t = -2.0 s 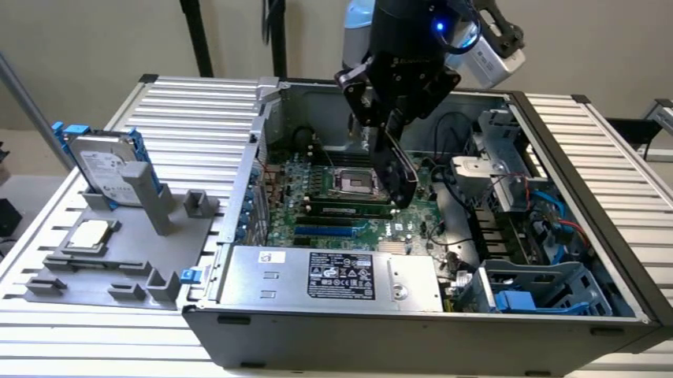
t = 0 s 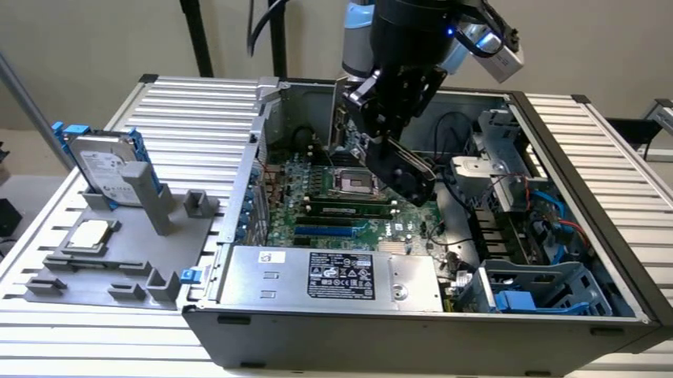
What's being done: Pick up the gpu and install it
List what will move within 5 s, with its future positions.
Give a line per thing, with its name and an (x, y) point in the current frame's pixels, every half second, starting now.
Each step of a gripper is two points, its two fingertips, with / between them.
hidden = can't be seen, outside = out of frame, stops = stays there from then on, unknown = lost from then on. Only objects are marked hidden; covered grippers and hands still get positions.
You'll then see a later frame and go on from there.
graphics card with black cooler: (381, 155) (380, 156) (380, 157) (379, 158) (379, 160) (378, 161) (378, 163) (377, 165) (367, 170) (356, 175) (350, 179)
gripper: (386, 148)/(376, 154) (386, 149)/(377, 155) (385, 150)/(377, 157) (384, 152)/(378, 159) (384, 153)/(378, 161) (383, 154)/(379, 162) (383, 155)/(380, 164) (381, 158)/(379, 167) (372, 163)/(370, 172) (359, 168)/(356, 177) (352, 173)/(350, 182)

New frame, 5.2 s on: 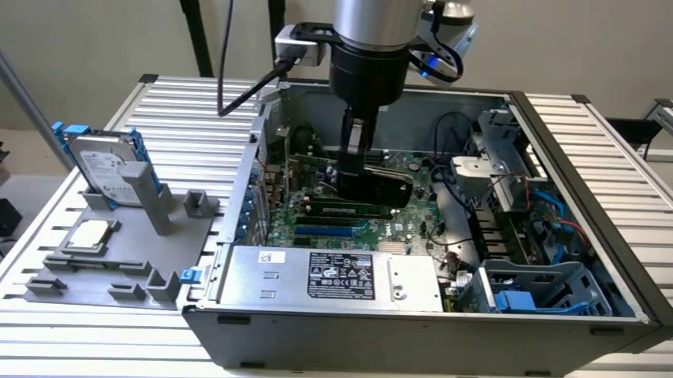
graphics card with black cooler: (348, 181) (343, 184) (338, 187) (332, 191) (328, 194) (325, 196) (323, 199) (321, 202) stops
gripper: (352, 174)/(350, 183) (351, 178)/(350, 188) (345, 182)/(344, 192) (336, 185)/(336, 194) (330, 187)/(329, 197) (329, 190)/(328, 200) (327, 195)/(326, 204) (326, 198)/(326, 207) stops

